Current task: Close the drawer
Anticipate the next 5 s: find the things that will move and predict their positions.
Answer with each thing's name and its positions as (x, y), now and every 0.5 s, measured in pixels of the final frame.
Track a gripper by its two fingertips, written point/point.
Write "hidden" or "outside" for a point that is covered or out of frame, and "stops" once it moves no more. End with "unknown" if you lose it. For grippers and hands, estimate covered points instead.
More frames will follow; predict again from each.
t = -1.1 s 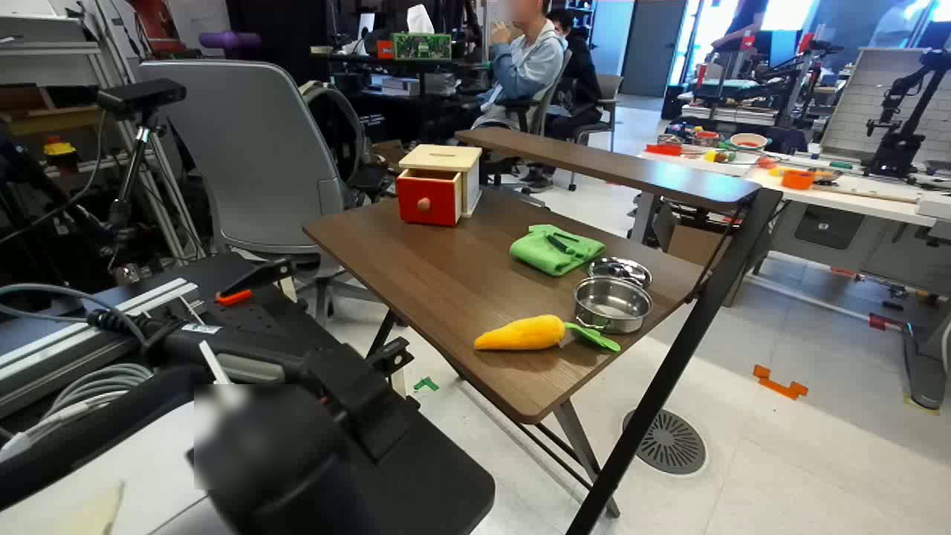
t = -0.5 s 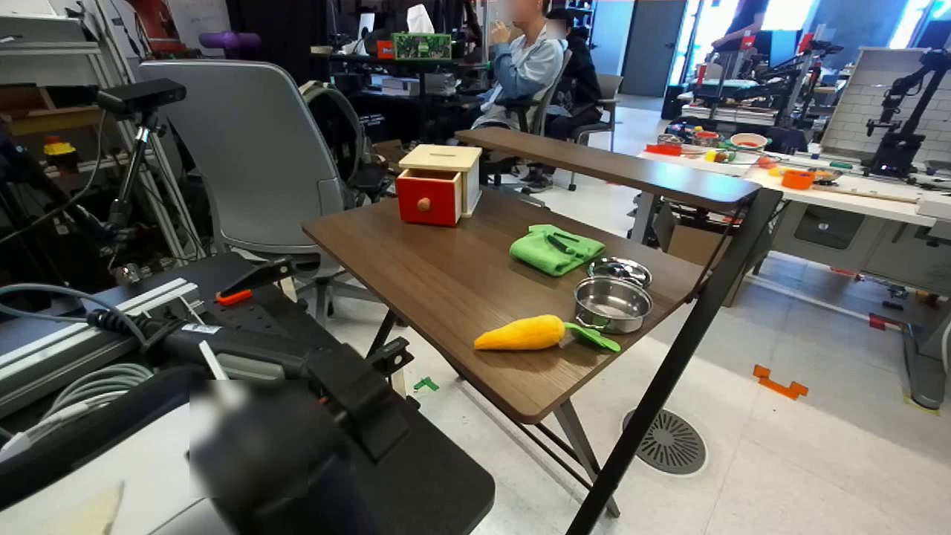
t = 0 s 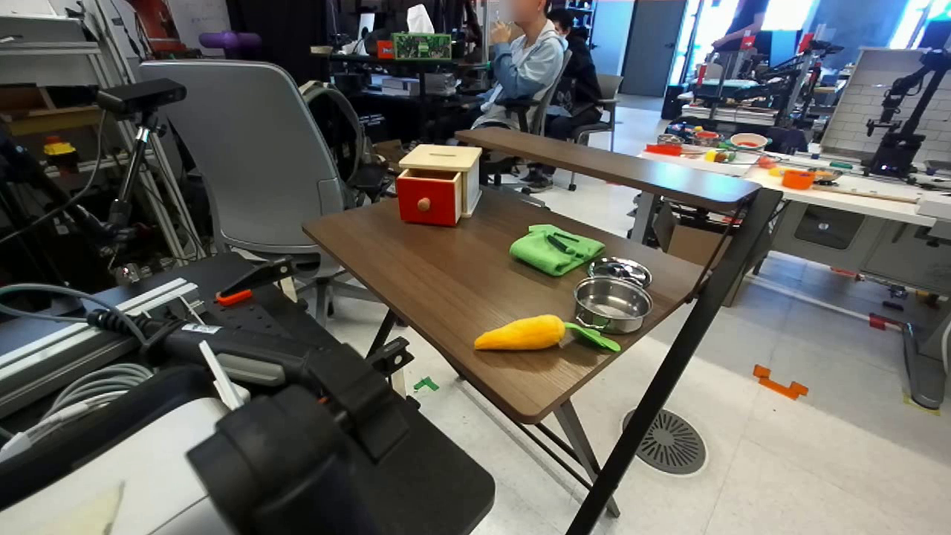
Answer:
gripper: outside (383, 6)/(340, 19) (410, 107)/(359, 108) (418, 154)/(368, 153) (427, 186)/(380, 182) (434, 203)/(389, 198) (440, 198)/(397, 195) (451, 196)/(410, 194) (457, 192)/(417, 191) (461, 186)/(422, 185) (465, 179)/(426, 183)

